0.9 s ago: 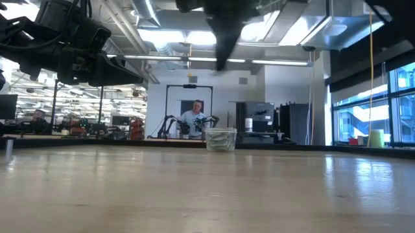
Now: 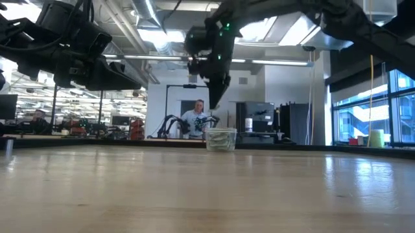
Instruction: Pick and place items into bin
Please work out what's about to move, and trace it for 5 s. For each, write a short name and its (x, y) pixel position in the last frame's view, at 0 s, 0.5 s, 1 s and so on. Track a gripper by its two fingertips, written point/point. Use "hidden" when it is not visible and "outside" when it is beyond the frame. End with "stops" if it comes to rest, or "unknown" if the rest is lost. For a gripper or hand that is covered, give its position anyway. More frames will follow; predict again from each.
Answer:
small pale item: (217, 107) (218, 129) (223, 130) stops
robot's left gripper: (141, 87)/(138, 87) (141, 87)/(138, 87) (141, 87)/(138, 87) (141, 87)/(138, 87) (142, 87)/(140, 87) (133, 73)/(132, 72) (121, 59)/(120, 58) (115, 54)/(114, 54) stops
robot's right gripper: (212, 108)/(213, 108) (216, 128)/(216, 128) (221, 129)/(222, 129) (218, 128)/(219, 129) (210, 104)/(212, 105) (202, 91)/(204, 92) (191, 95)/(194, 96) (237, 67)/(238, 70) (288, 70)/(289, 73) (308, 73)/(309, 77) (316, 75)/(316, 79)

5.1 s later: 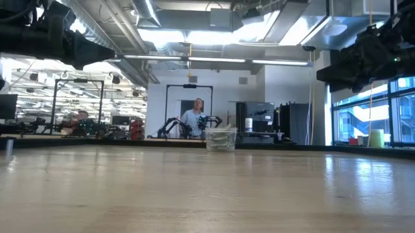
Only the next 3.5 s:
robot's left gripper: (115, 56)/(115, 55) (116, 65)/(116, 64) (116, 70)/(116, 69) stops

